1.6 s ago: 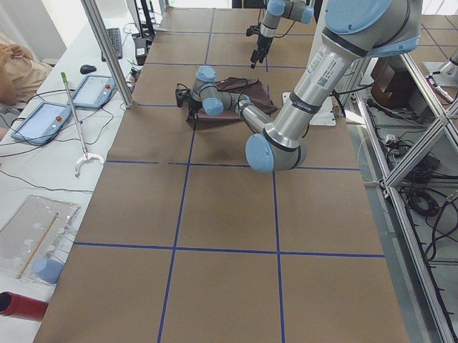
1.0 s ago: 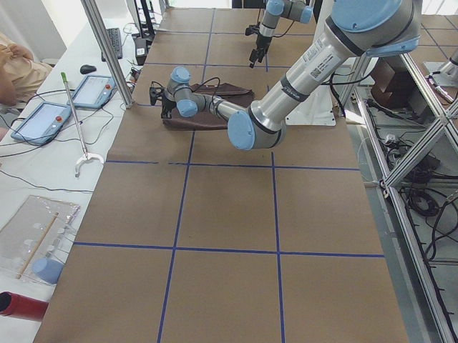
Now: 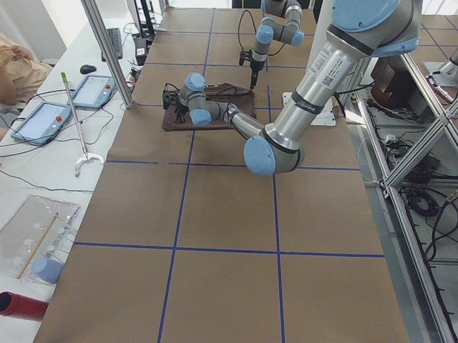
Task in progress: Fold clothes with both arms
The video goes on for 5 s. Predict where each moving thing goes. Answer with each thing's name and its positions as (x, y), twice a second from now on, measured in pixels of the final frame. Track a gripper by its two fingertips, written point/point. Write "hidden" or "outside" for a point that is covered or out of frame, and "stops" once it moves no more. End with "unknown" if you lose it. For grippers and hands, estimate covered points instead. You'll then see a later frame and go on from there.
robot's right gripper: (252, 88)/(253, 78) (252, 94)/(251, 84) (250, 96)/(249, 86) (249, 87)/(248, 77) (250, 75)/(249, 65) (241, 83)/(241, 73) (228, 89)/(228, 79) (222, 81)/(223, 71) (229, 83)/(234, 75) (236, 89)/(244, 85) (238, 90)/(246, 85)

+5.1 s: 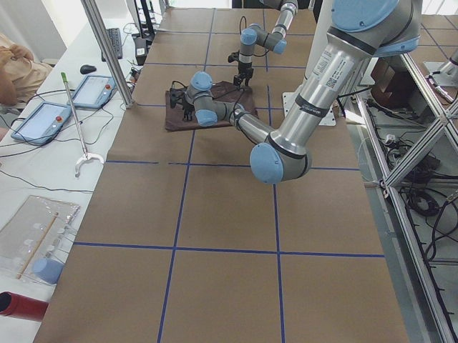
dark brown T-shirt: (212, 107) (212, 107) (212, 107) (212, 107) (213, 107) (218, 105) (221, 104) stops
robot's left gripper: (184, 120)/(184, 110) (184, 120)/(184, 110) (184, 120)/(184, 111) (184, 120)/(184, 111) (185, 120)/(185, 110) (204, 116)/(202, 105) (225, 117)/(222, 106) (257, 124)/(253, 114) (270, 125)/(266, 117) (270, 126)/(266, 119) (268, 123)/(268, 122)
robot's right gripper: (239, 90)/(246, 86) (240, 90)/(246, 87) (241, 90)/(246, 87) (243, 89)/(244, 88) (244, 88)/(244, 88) (256, 87)/(257, 87) (260, 87)/(261, 86) stops

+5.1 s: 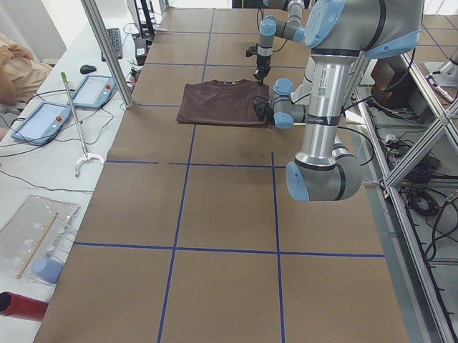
dark brown T-shirt: (223, 104) (225, 102) (227, 101) (223, 102) (218, 102) (214, 102) stops
robot's left gripper: (268, 122)/(268, 122) (271, 107)/(271, 107) (271, 94)/(271, 94) (239, 93)/(239, 92) (210, 103)/(210, 102) (174, 124)/(173, 117) (174, 131)/(175, 116) (156, 160)/(166, 145) (161, 205)/(173, 185) (182, 237)/(190, 212) (184, 241)/(193, 217)
robot's right gripper: (261, 85)/(261, 85) (263, 80)/(263, 80) (260, 69)/(261, 69) (237, 69)/(238, 68) (216, 75)/(217, 74) (179, 76)/(183, 74) (176, 64)/(186, 60) (193, 33)/(197, 28) (209, 9)/(211, 4) (222, 9)/(223, 3) (224, 10)/(225, 4)

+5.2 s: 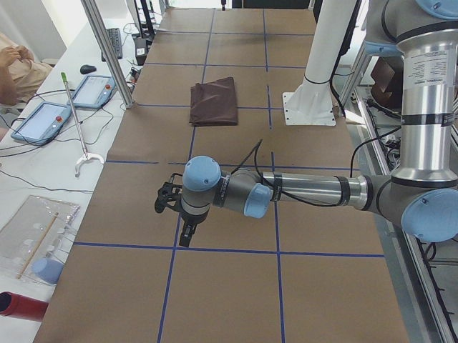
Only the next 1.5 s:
robot's left gripper: (186, 241)/(195, 216) (192, 234)/(201, 210) stops

